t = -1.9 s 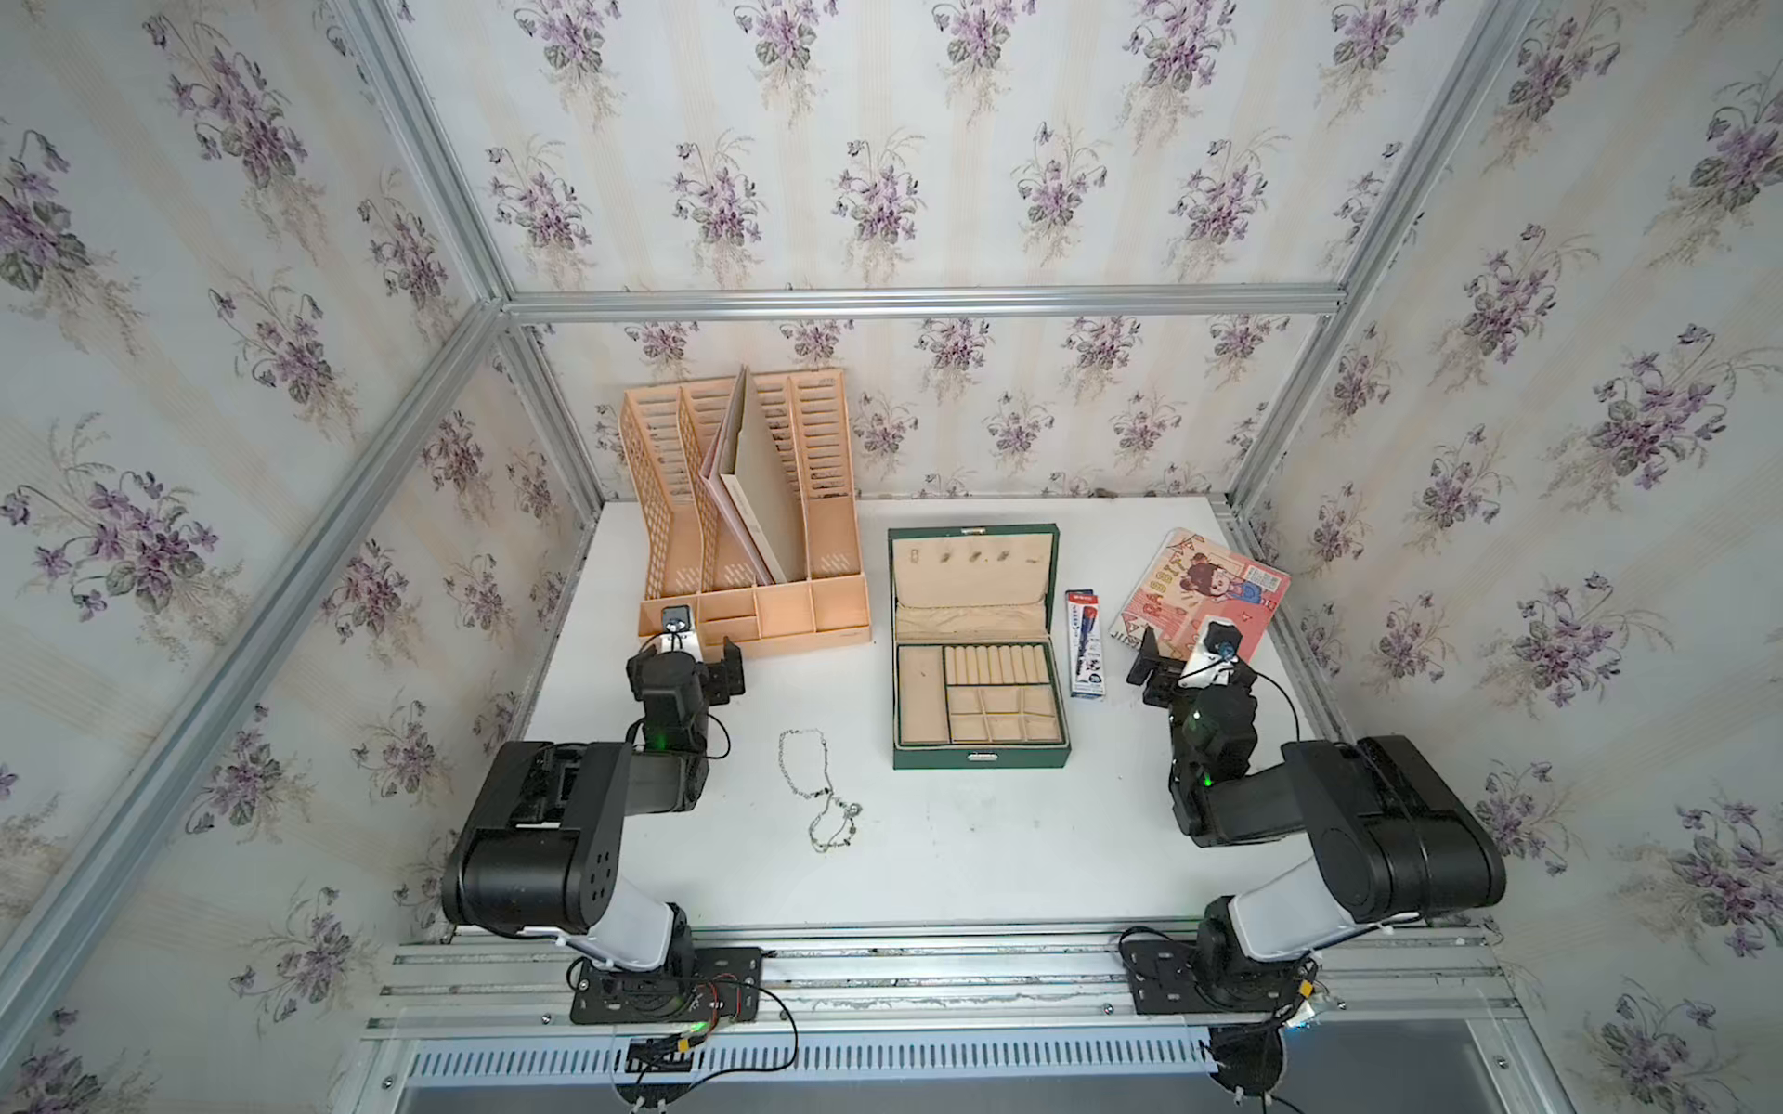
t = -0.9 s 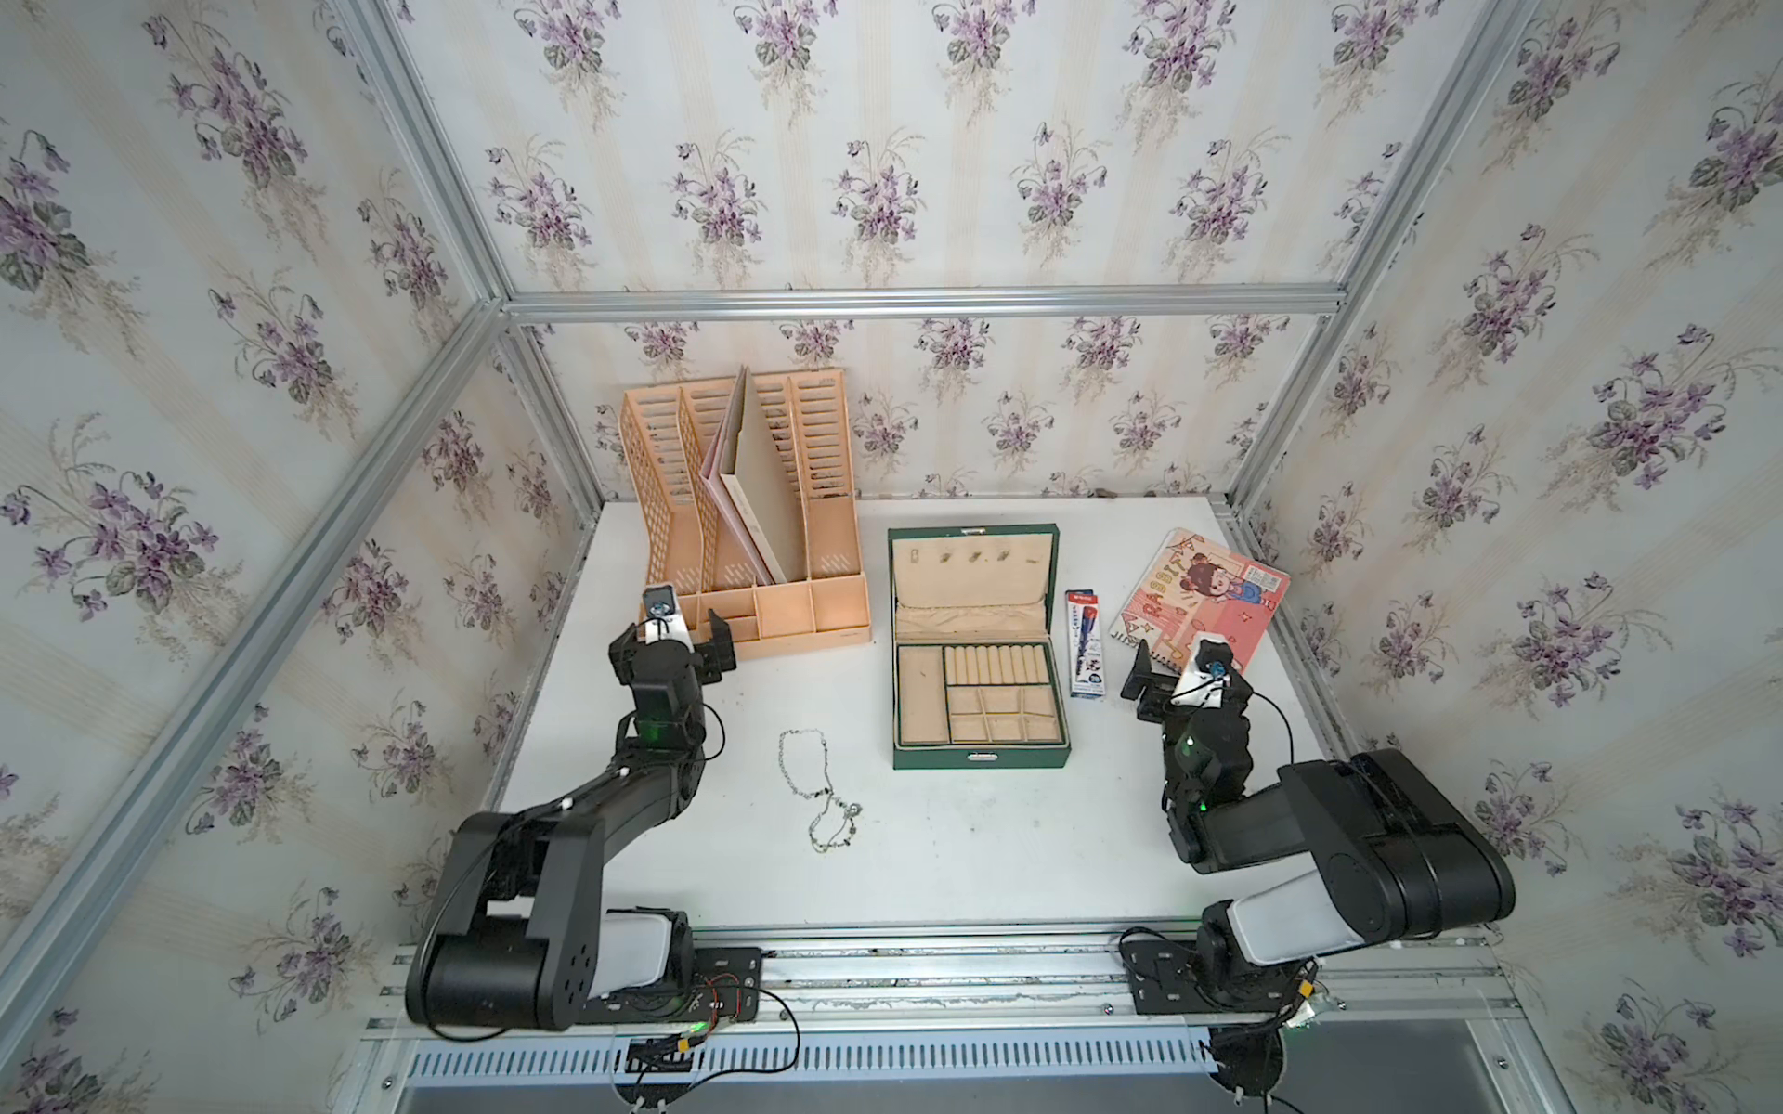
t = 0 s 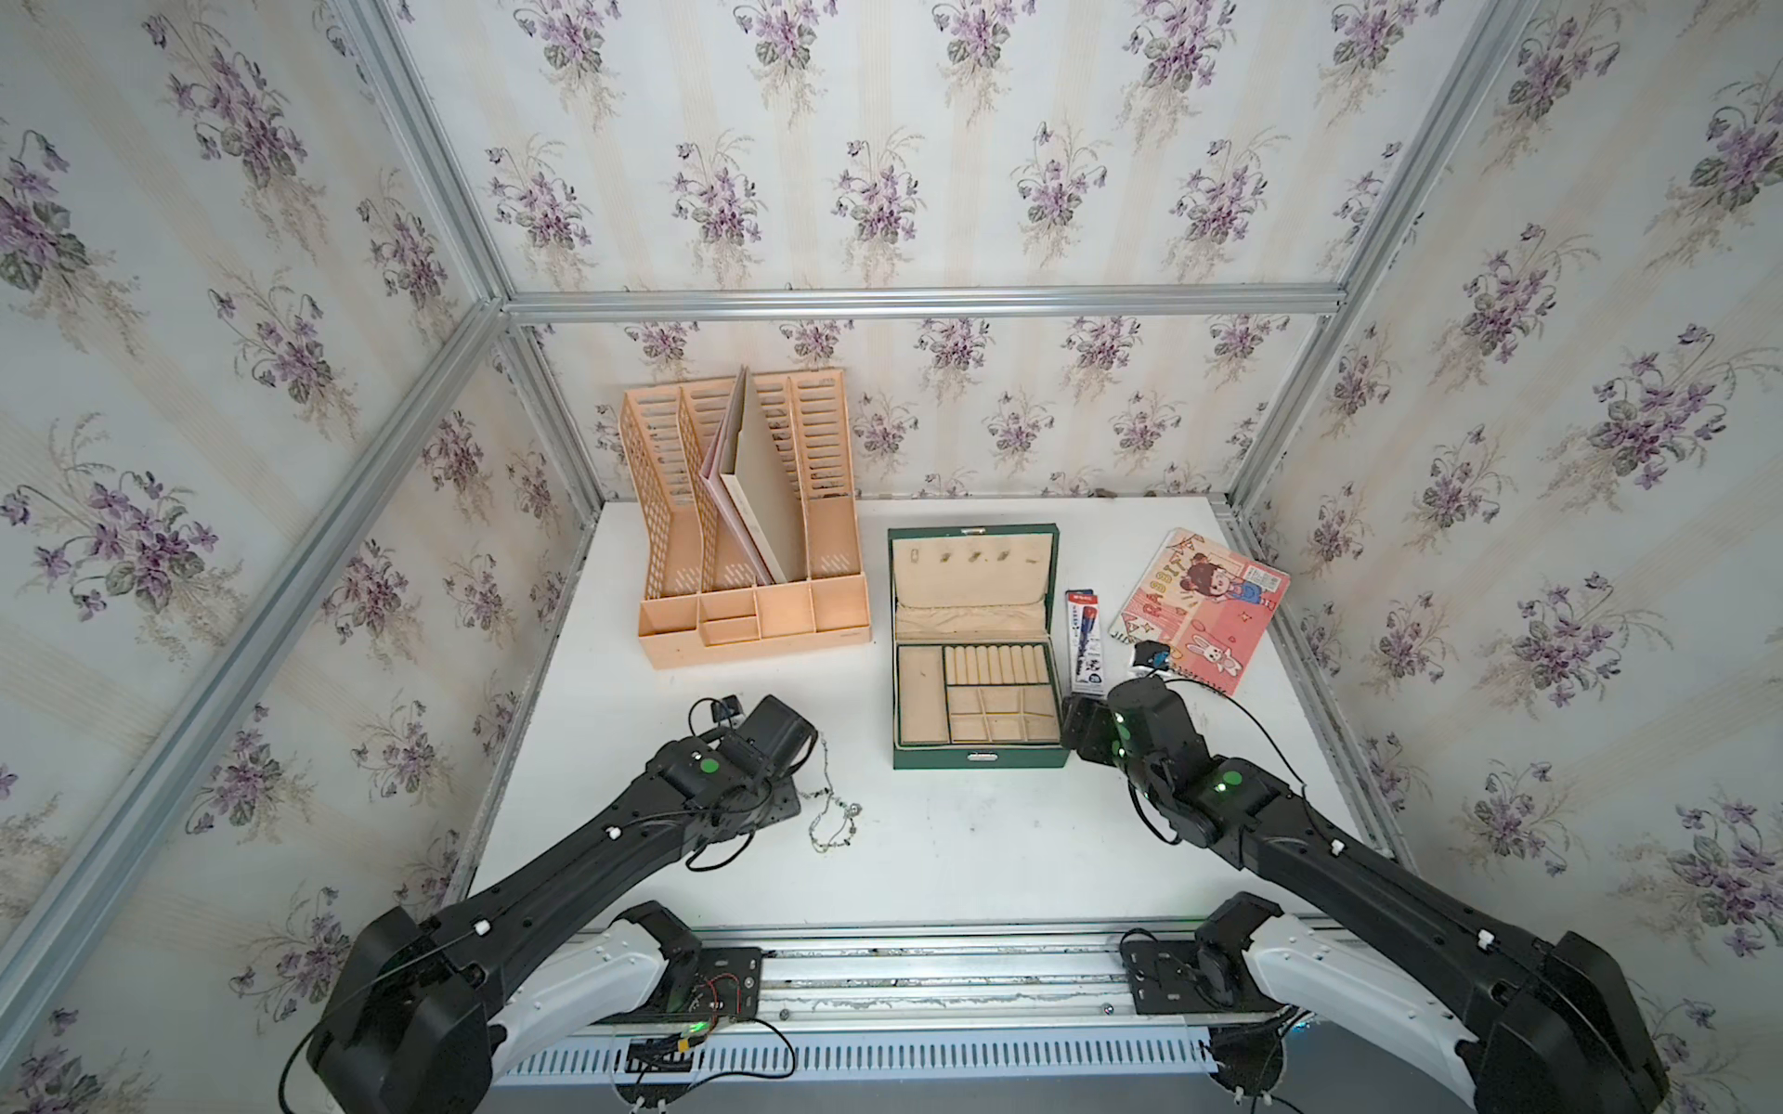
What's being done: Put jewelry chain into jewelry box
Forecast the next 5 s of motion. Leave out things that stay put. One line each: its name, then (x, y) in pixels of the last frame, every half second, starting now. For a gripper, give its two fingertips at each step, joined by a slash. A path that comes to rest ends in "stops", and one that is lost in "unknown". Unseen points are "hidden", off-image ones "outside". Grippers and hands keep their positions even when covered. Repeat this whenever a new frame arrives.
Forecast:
thin chain necklace: (819, 791) (819, 791) (819, 791) (819, 791) (819, 791) (833, 797) hidden (841, 752) (850, 741) (846, 748) (835, 756)
robot's left gripper: (746, 809)/(782, 795) (831, 813)/(846, 813) (850, 809)/(868, 812) (851, 806)/(860, 808) (850, 804)/(850, 804) (849, 781)/(849, 781) (850, 708)/(850, 708) (844, 681)/(844, 681) (834, 663)/(834, 663) (831, 673)/(831, 673) (827, 678)/(827, 678)
robot's right gripper: (1066, 701)/(1124, 715) (1060, 722)/(1117, 734) (1063, 723)/(1120, 736) (1065, 723)/(1122, 736) (1067, 723)/(1123, 738) (1071, 707)/(1125, 719) (1012, 659)/(1063, 642) (983, 678)/(1032, 645) (1091, 651)/(1136, 665) (1055, 683)/(1084, 688) (1048, 680)/(1085, 685)

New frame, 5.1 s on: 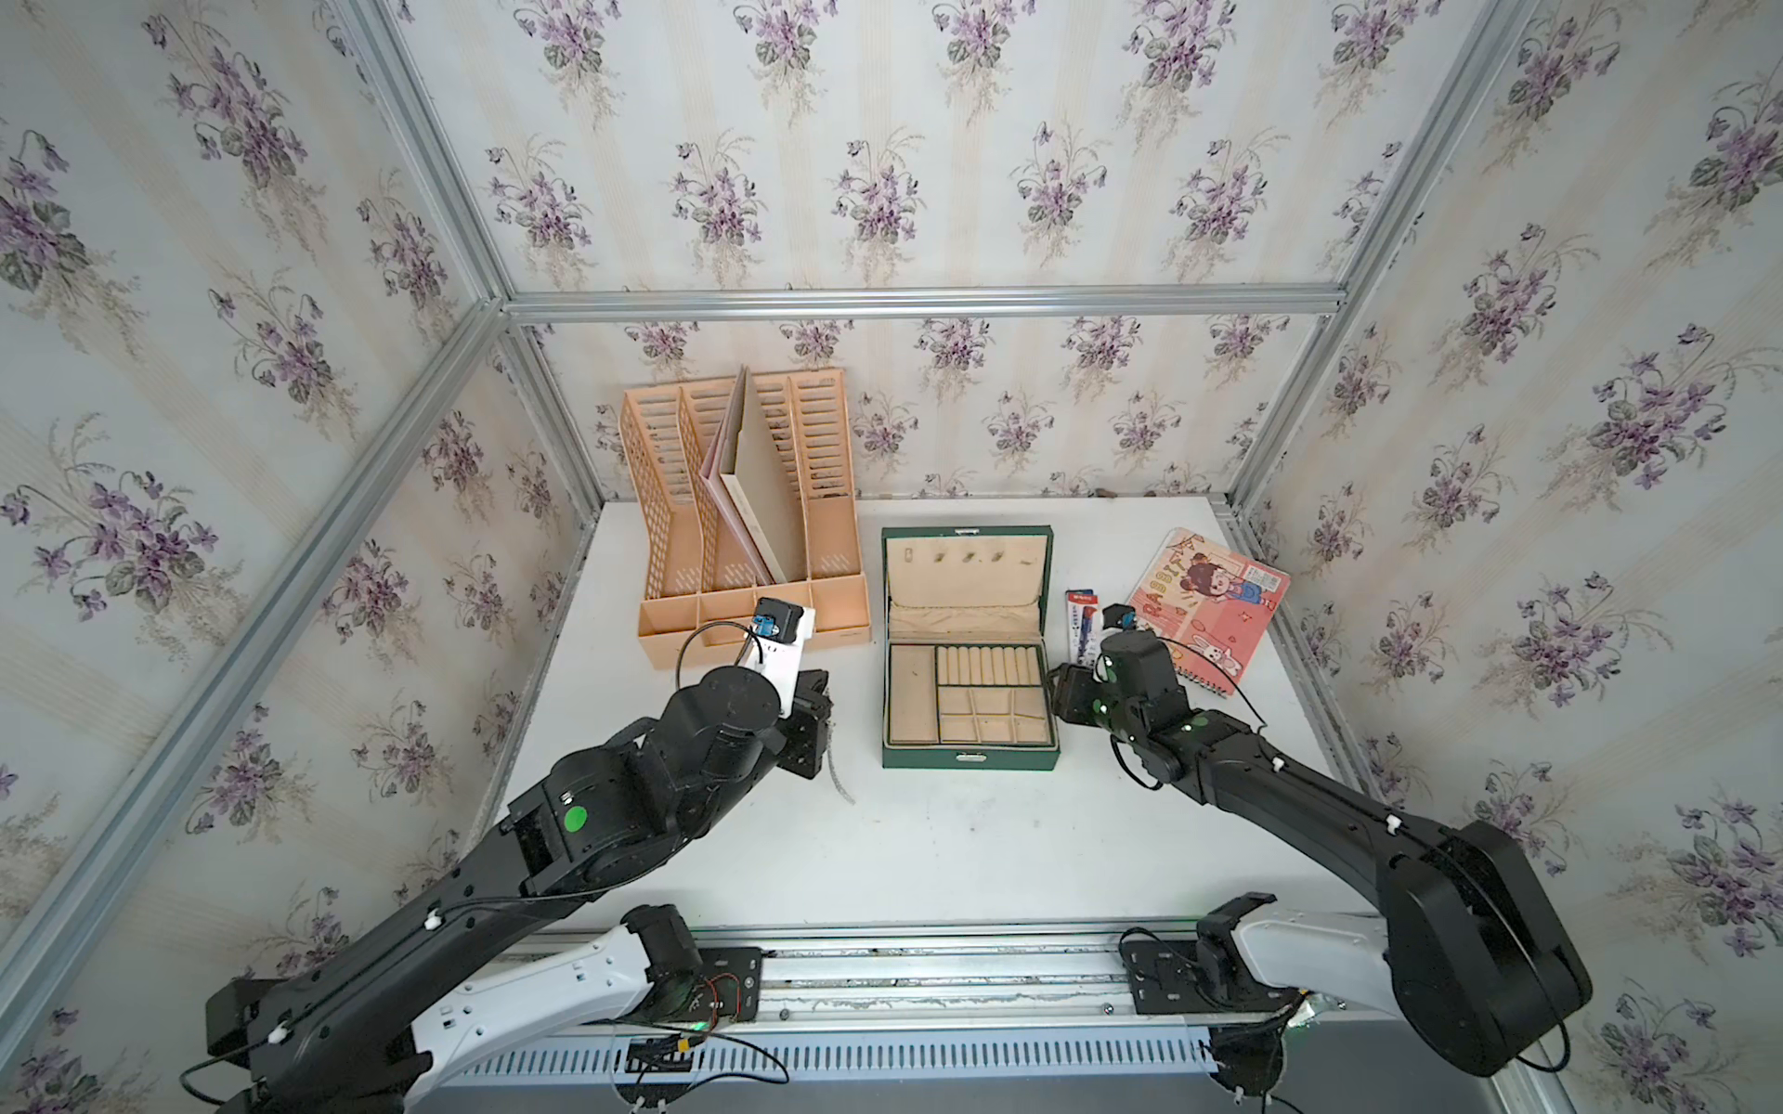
thin chain necklace: (833, 758) (842, 760) (822, 761) (810, 763) (813, 716) (842, 679) (845, 691) (848, 703) (849, 715) stops
green jewelry box: (967, 649) (967, 649) (955, 674) (939, 702) stops
robot's left gripper: (827, 677)/(827, 677) (826, 679)/(826, 679) (818, 677)/(818, 677) (798, 676)/(798, 676) (806, 657)/(806, 657) (845, 620)/(845, 620) (863, 618)/(863, 618) (860, 628)/(860, 628) (857, 640)/(857, 640) stops
robot's right gripper: (1049, 676)/(1086, 682) (1035, 706)/(1058, 708) (1031, 731)/(1039, 730) (1014, 766)/(1027, 768) (984, 708)/(1024, 699) (933, 744)/(961, 704) (889, 724)/(915, 681) (900, 679)/(929, 649) (906, 633)/(920, 645) (916, 604)/(919, 625) (911, 596)/(912, 619)

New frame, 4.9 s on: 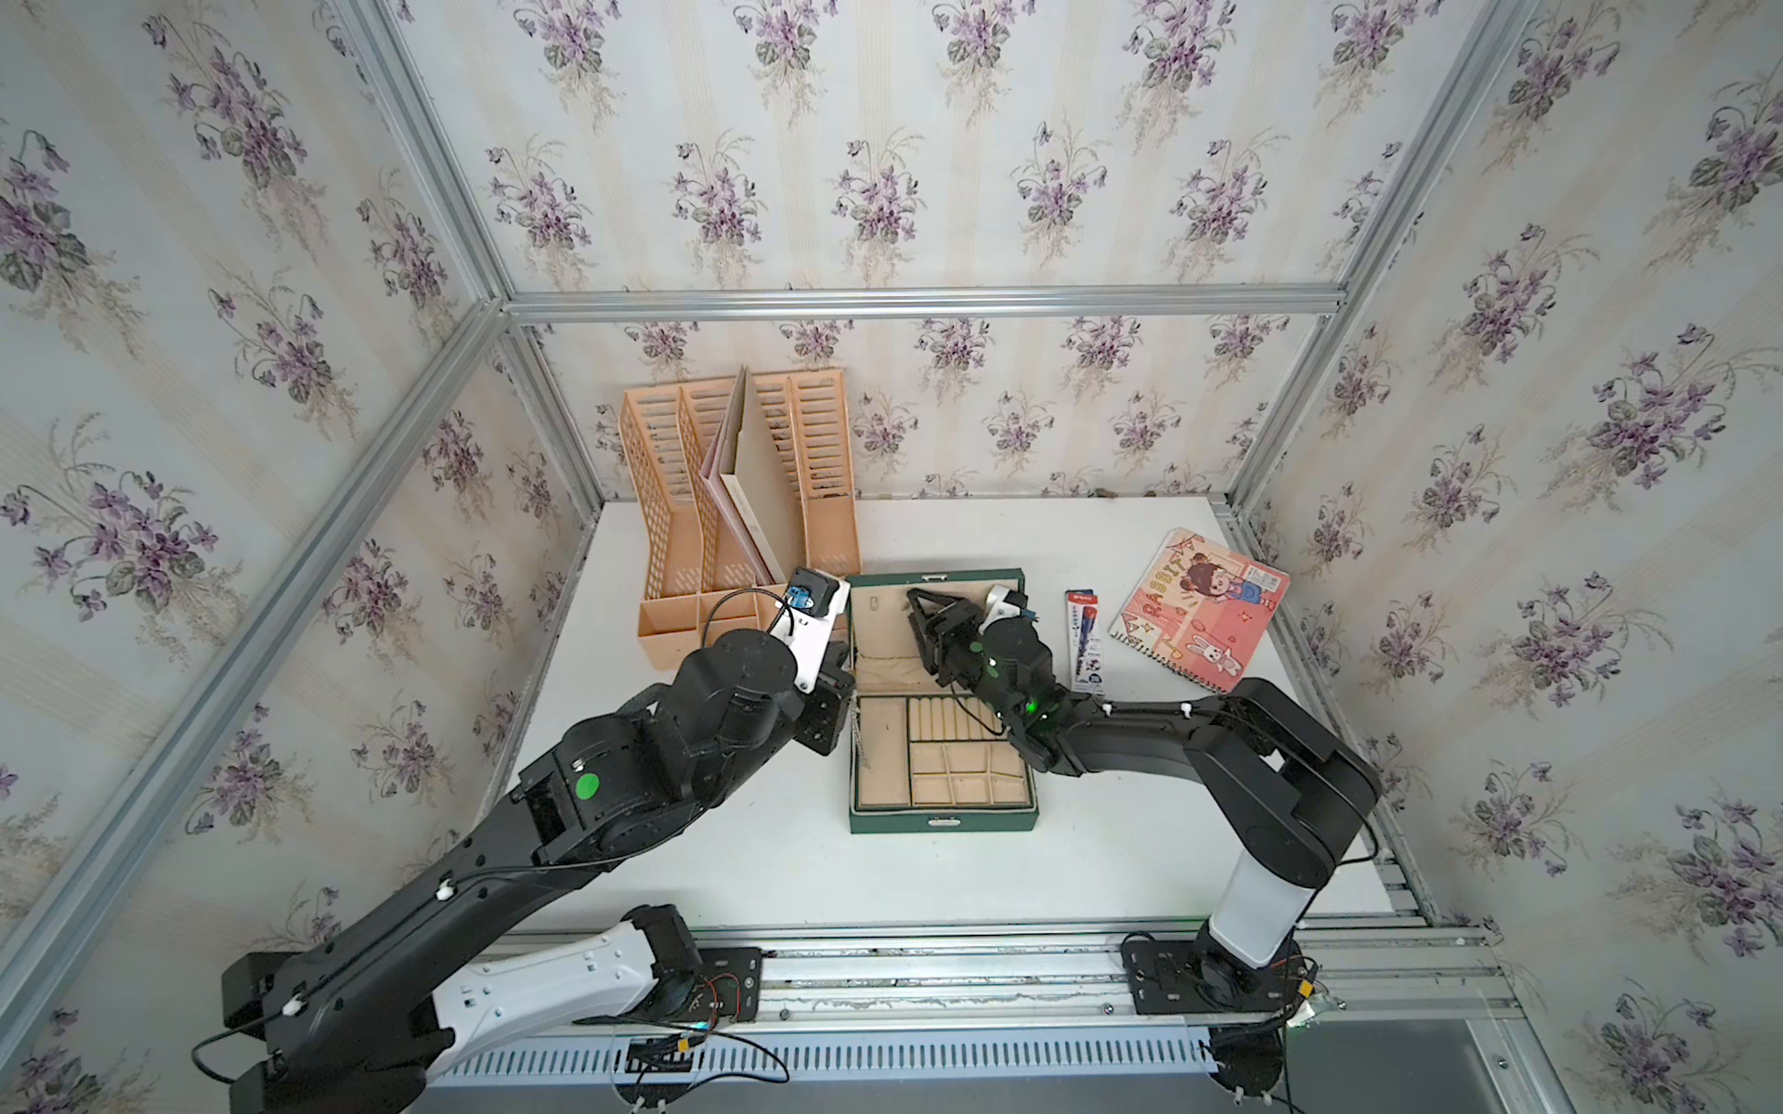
thin chain necklace: (847, 727) (844, 738) (844, 743) (844, 744) (844, 744) (844, 744) (844, 744) (844, 739) (866, 695) (884, 683) (888, 684)
robot's left gripper: (847, 649)/(847, 649) (844, 668)/(844, 668) (842, 683)/(842, 683) (841, 685)/(841, 685) (843, 688)/(843, 688) (845, 687)/(845, 687) (845, 688)/(845, 688) (845, 682)/(845, 682) (869, 636)/(869, 636) (890, 621)/(890, 621) (891, 621)/(891, 621)
robot's right gripper: (912, 592)/(913, 615) (916, 618)/(914, 641) (911, 599)/(907, 622) (912, 601)/(909, 621) (913, 605)/(910, 623) (903, 614)/(900, 630) (900, 615)/(898, 635) (919, 584)/(921, 612) (945, 705)/(983, 677) (907, 734)/(933, 700) (879, 717)/(900, 692)

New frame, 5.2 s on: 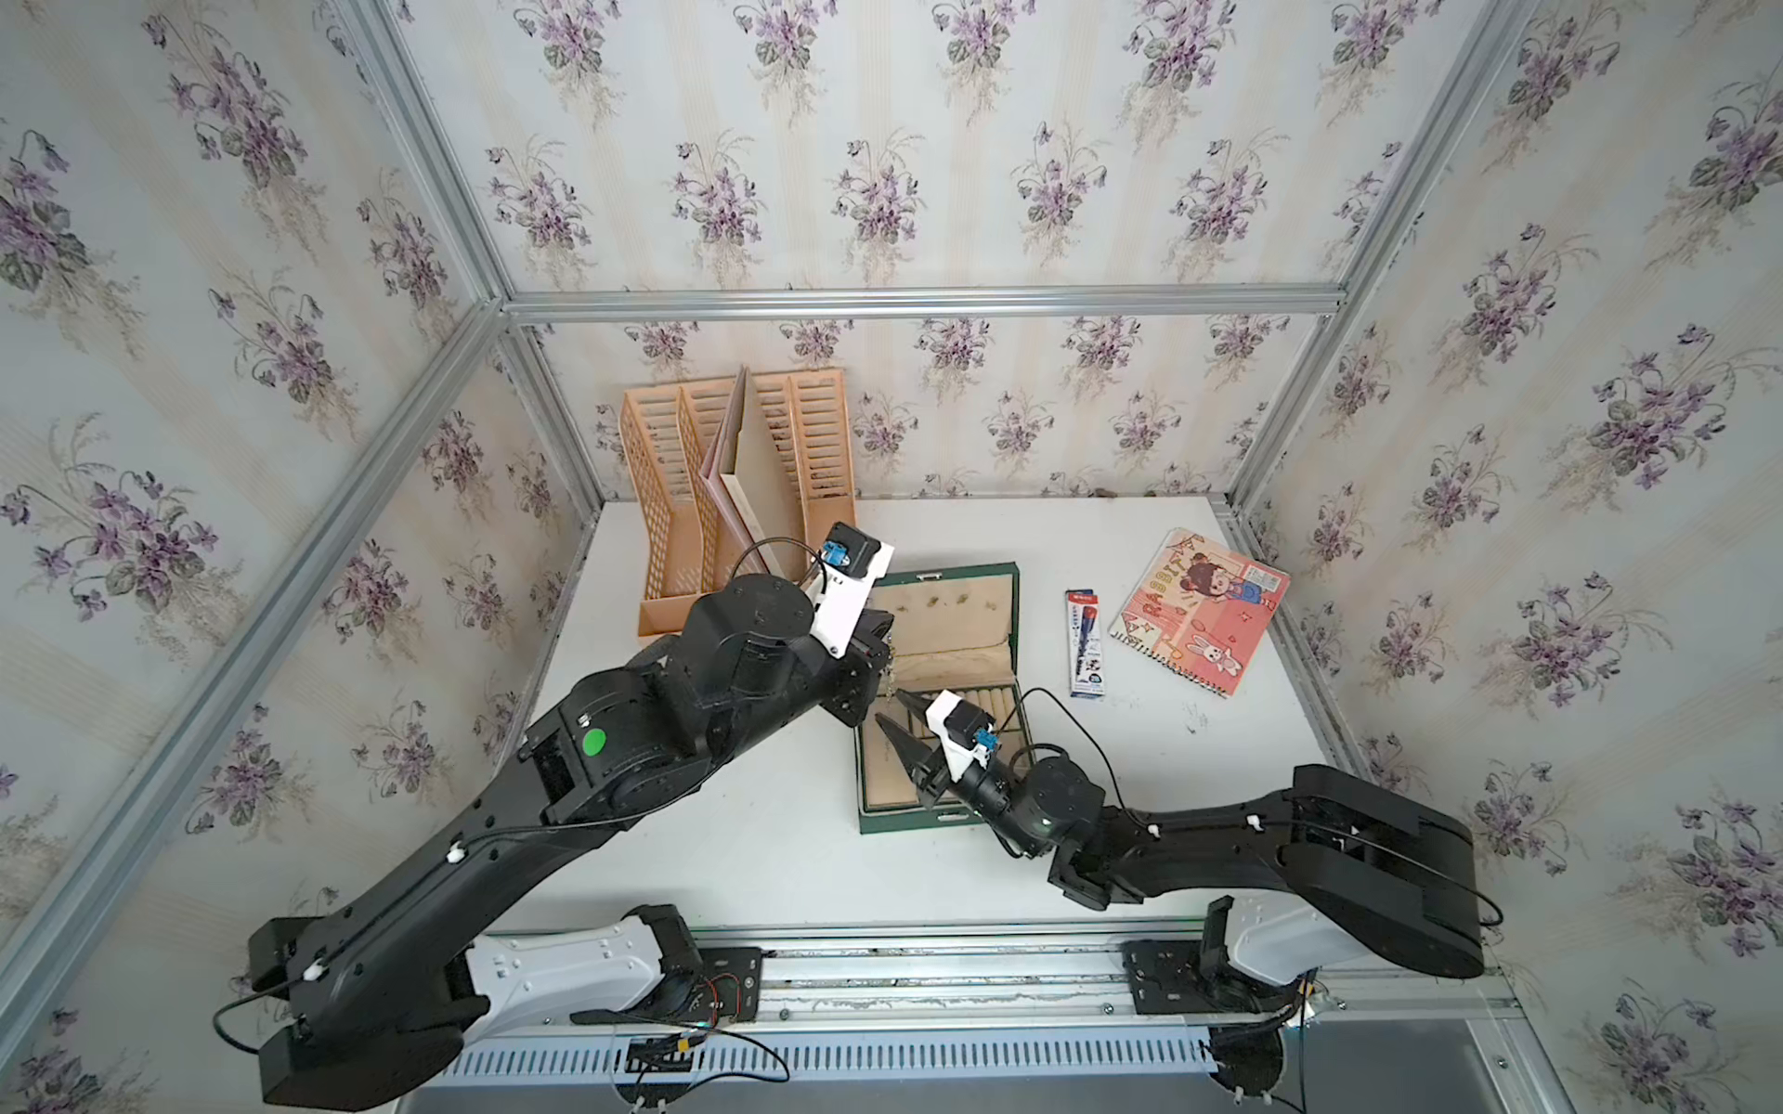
thin chain necklace: (889, 685) (889, 685) (887, 683) (888, 660) (896, 623) (891, 605) (883, 600) (882, 606) stops
robot's left gripper: (891, 619)/(891, 619) (891, 619)/(891, 619) (889, 618)/(889, 618) (850, 608)/(850, 608) (853, 594)/(853, 594) (834, 597)/(834, 597) (826, 588)/(826, 588) (826, 597)/(826, 597) (826, 597)/(826, 597) stops
robot's right gripper: (877, 716)/(896, 694) (879, 712)/(892, 699) (891, 708)/(893, 705) (926, 666)/(928, 663) (942, 622)/(945, 621) (925, 600)/(928, 599) (921, 589)/(924, 588) (924, 613)/(927, 612) (914, 601)/(917, 600) stops

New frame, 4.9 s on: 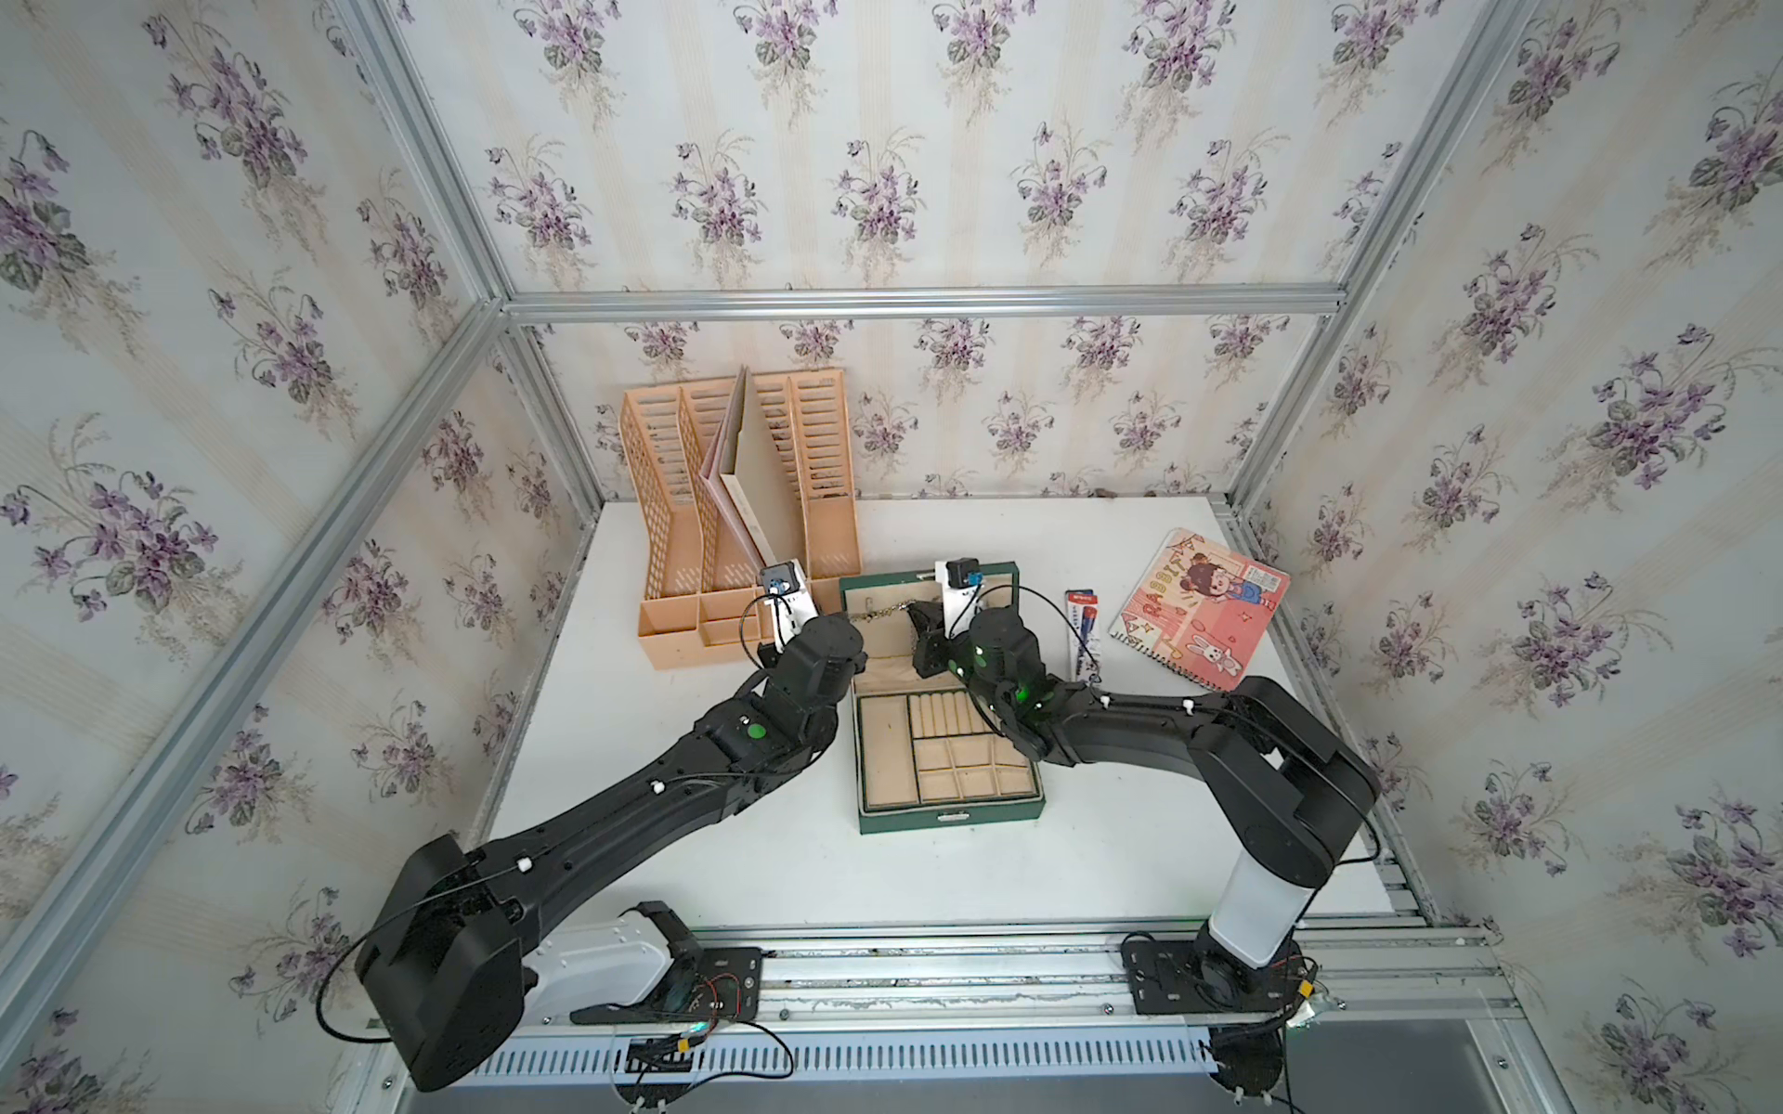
robot's left gripper: (818, 608)/(818, 608) (812, 611)/(812, 611) (814, 618)/(814, 618) (820, 620)/(820, 620) (851, 632)/(851, 632) (857, 654)/(857, 654) stops
robot's right gripper: (911, 606)/(913, 605) (908, 608)/(911, 608) (909, 625)/(919, 622) (904, 630)/(939, 621) (936, 653)/(973, 641) (939, 670)/(966, 662) (912, 621)/(931, 621) (901, 627)/(920, 627) (901, 625)/(908, 625) (911, 636)/(913, 636) (914, 639)/(916, 639)

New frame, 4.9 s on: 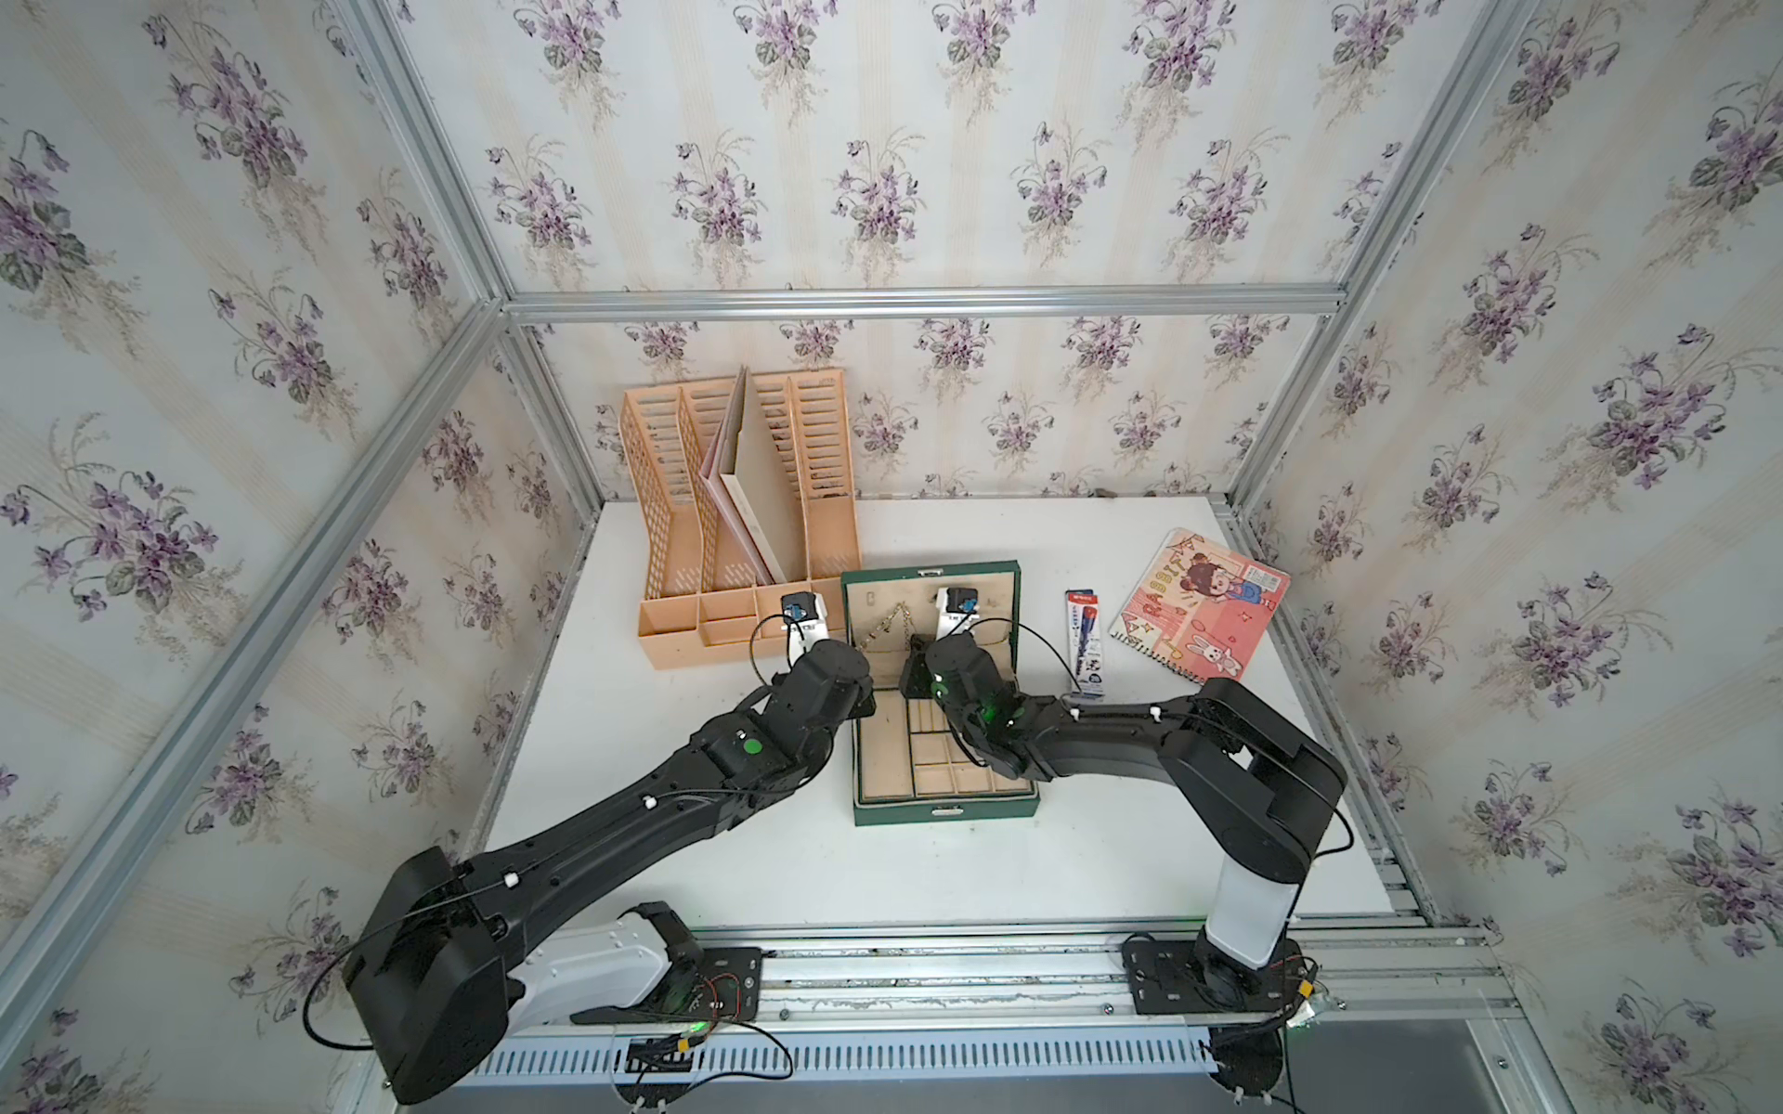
robot's left gripper: (845, 656)/(845, 656) (853, 655)/(853, 655) (871, 667)/(871, 667) (891, 671)/(891, 671) (882, 675)/(900, 672) (853, 670)/(888, 665) (819, 752)/(855, 751) (833, 766)/(866, 766) (849, 766)/(866, 766) stops
robot's right gripper: (914, 639)/(916, 639) (910, 629)/(932, 631) (954, 648)/(987, 647) (978, 670)/(1012, 668) (981, 668)/(1016, 666) (983, 653)/(1027, 644) (951, 645)/(993, 606) (944, 600)/(965, 546) (922, 620)/(931, 560) (910, 613)/(916, 556) (913, 611)/(916, 561)

